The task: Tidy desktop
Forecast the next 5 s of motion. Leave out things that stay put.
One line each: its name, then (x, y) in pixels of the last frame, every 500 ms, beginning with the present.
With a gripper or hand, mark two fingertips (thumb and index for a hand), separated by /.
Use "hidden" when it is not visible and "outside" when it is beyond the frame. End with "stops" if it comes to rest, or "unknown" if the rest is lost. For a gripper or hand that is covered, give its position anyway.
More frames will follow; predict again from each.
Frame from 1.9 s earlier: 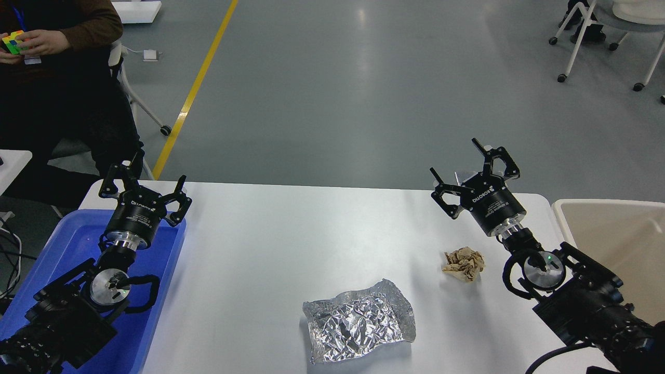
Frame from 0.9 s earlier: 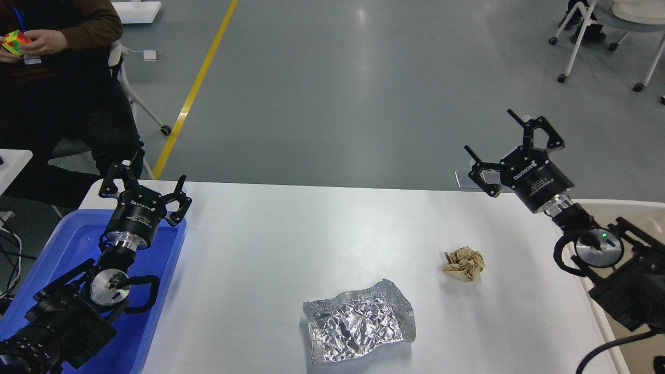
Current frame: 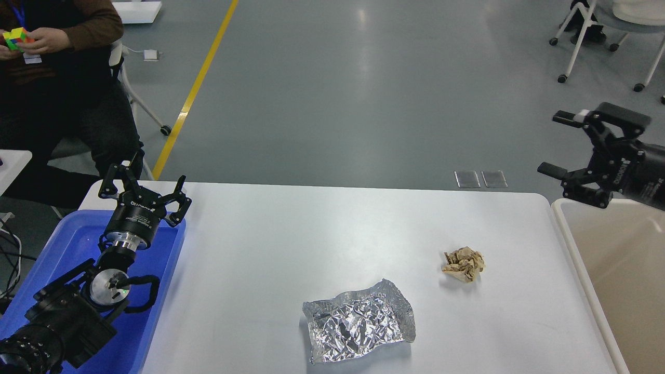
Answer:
hand on the left: (4, 33)/(19, 53) (5, 35)/(21, 54) (3, 43)/(19, 59) (4, 36)/(22, 60) (4, 44)/(19, 60) (3, 50)/(19, 58) (3, 51)/(20, 55) (3, 50)/(18, 58) (6, 50)/(21, 56) (3, 46)/(16, 56) (3, 43)/(16, 55)
robot's right gripper: (544, 125)/(534, 169) (476, 224)/(495, 245) (433, 256)/(455, 268) (405, 267)/(429, 279) (394, 286)/(421, 292) (380, 295)/(408, 300) (378, 297)/(406, 302) (378, 305)/(401, 308) (388, 314)/(388, 314) (396, 314)/(396, 314) (412, 301)/(412, 301)

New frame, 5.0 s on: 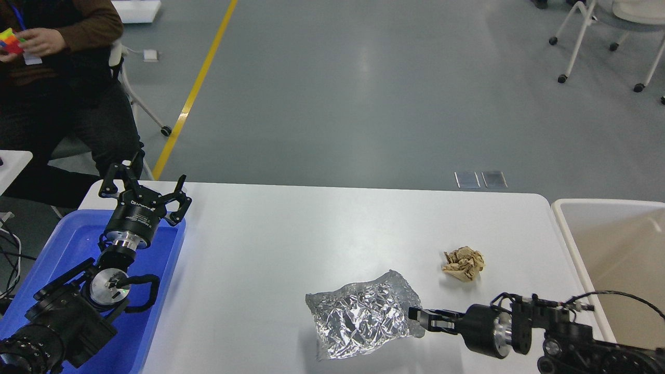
crumpled aluminum foil tray: (365, 316) (404, 276) (444, 236) (547, 180) (655, 148) (659, 204) (655, 245) hidden hidden hidden hidden
robot's right gripper: (410, 302)/(410, 302) (447, 274)/(447, 274) (503, 215)/(503, 215) (608, 180)/(608, 180) outside outside outside outside outside outside/(634, 164) (545, 126)/(502, 149)

